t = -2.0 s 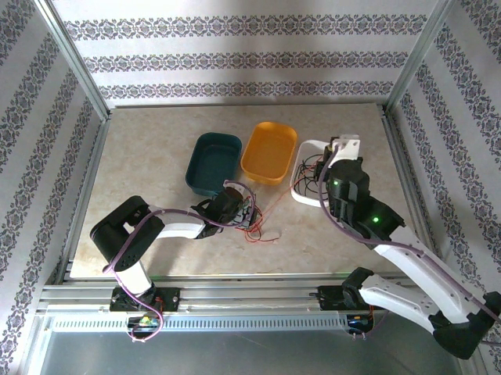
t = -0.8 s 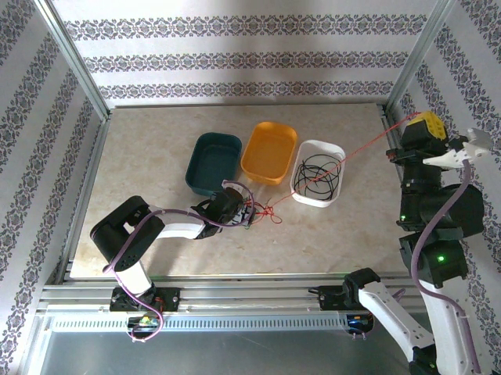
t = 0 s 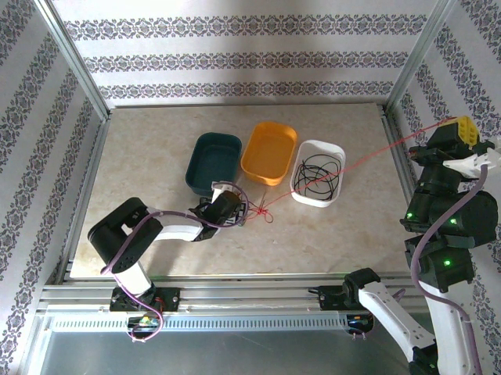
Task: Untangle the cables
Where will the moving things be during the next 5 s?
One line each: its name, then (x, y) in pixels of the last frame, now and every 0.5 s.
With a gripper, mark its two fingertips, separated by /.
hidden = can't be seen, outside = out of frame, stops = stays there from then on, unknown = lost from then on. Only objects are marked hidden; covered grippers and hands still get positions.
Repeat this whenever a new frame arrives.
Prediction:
red cable: (342, 170) (348, 160) (324, 111) (319, 77) (305, 58) (314, 64) (297, 76) (281, 121) (266, 143) (264, 149) (264, 153)
robot's right gripper: (461, 117)/(461, 117) (462, 102)/(462, 102) (407, 24)/(407, 24) outside outside outside outside (299, 56)/(299, 56) (300, 80)/(300, 80) (296, 102)/(296, 102) (276, 130)/(276, 130)

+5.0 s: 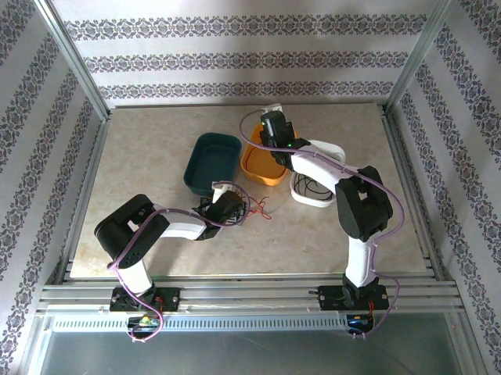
robot's right gripper: (277, 128)/(277, 128) (270, 154)/(270, 154) (267, 157)/(269, 157) (266, 139)/(279, 139) (285, 140)/(298, 142) (288, 118)/(298, 122) (292, 118)/(295, 119) (291, 119)/(295, 120) (291, 120)/(296, 122) (293, 126)/(298, 128) (293, 126)/(301, 128)

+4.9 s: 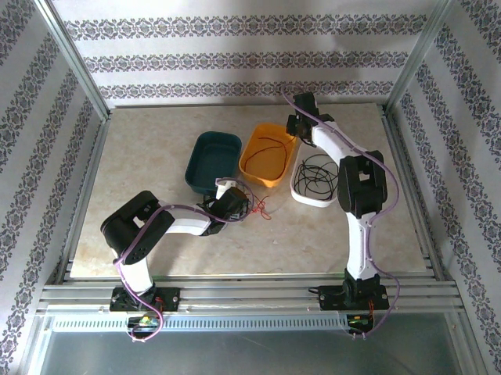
robot's right gripper: (293, 127)/(301, 129) (298, 128)/(306, 130) (297, 125)/(303, 127) (296, 126)/(299, 127) (296, 129)/(296, 129) (273, 144)/(273, 144) (267, 158)/(267, 158) (266, 146)/(277, 146) (271, 161)/(282, 159) (252, 219)/(261, 214) (248, 223)/(258, 217)

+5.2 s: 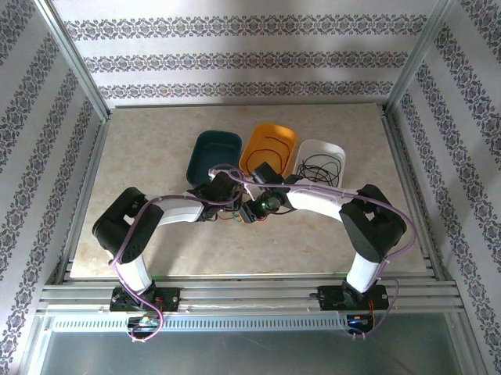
red cable: (251, 213) (247, 205) (266, 185) (269, 176) (271, 167) (273, 160) stops
red cable: (236, 213) (238, 210) (247, 205) (247, 208) (248, 210) (248, 212) (248, 213) (248, 213) (251, 212) (269, 200) (287, 188)
green cable: (236, 214) (235, 212) (246, 207) (246, 210) (245, 213) (245, 215) (245, 215) (246, 215) (246, 214) (245, 209) (245, 205)
robot's left gripper: (215, 197)/(236, 199) (234, 193)/(236, 193) (239, 196)/(241, 196) (238, 196)/(240, 196) (233, 198)/(240, 199) (228, 188)/(246, 190) (222, 189)/(241, 193) (222, 199)/(241, 202) stops
robot's right gripper: (244, 217)/(253, 212) (252, 204)/(252, 204) (277, 176)/(277, 176) (319, 150)/(319, 150) (326, 141)/(326, 141) (277, 138)/(282, 139) (272, 162)/(286, 162) (264, 212)/(277, 210) (268, 204)/(268, 204) (290, 167)/(290, 167) (328, 146)/(328, 146)

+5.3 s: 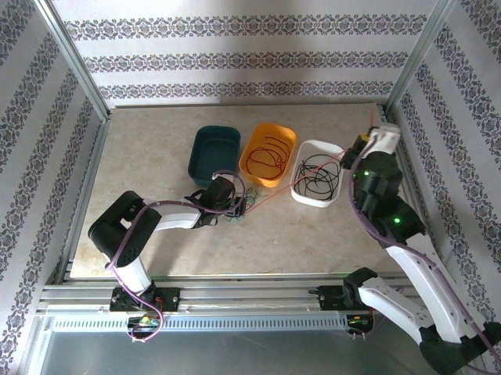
red cable: (297, 180) (374, 152) (354, 124) (282, 122) (273, 136) (264, 150) (263, 155) stops
robot's left gripper: (221, 200)/(240, 204) (221, 201)/(240, 205) (221, 198)/(245, 203) (200, 186)/(227, 186) (195, 191)/(222, 190) (195, 190)/(222, 190) (196, 190)/(223, 190) (196, 190)/(223, 191) (196, 190)/(223, 191) (195, 190)/(222, 190) (181, 190)/(209, 187)
robot's right gripper: (365, 135)/(365, 135) (428, 114)/(428, 114) (377, 52)/(377, 52) (315, 63)/(315, 63) (303, 77)/(303, 77) (267, 124)/(267, 124) (267, 149)/(267, 149) (266, 152)/(275, 151) (266, 130)/(277, 128) (249, 145)/(260, 141) (237, 154)/(247, 148)

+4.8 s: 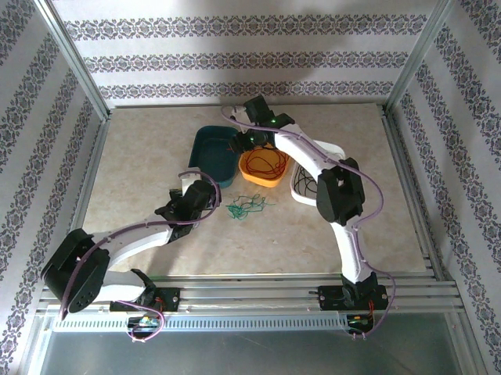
robot's left gripper: (184, 189)/(212, 187) (181, 191)/(209, 188) (181, 191)/(209, 188) (181, 192)/(209, 189) (181, 191)/(209, 188) (183, 190)/(211, 187) (185, 189)/(213, 187) (187, 187)/(215, 185) (217, 145)/(241, 148) (231, 159)/(246, 166) (233, 153)/(245, 158)
robot's right gripper: (236, 146)/(247, 140) (240, 154)/(248, 150) (239, 153)/(246, 149) (240, 153)/(243, 151) (245, 149)/(245, 149) (279, 135)/(279, 135) (277, 139)/(277, 139) (266, 154)/(270, 153) (271, 129)/(280, 129) (282, 150)/(291, 151) (285, 158)/(294, 158)

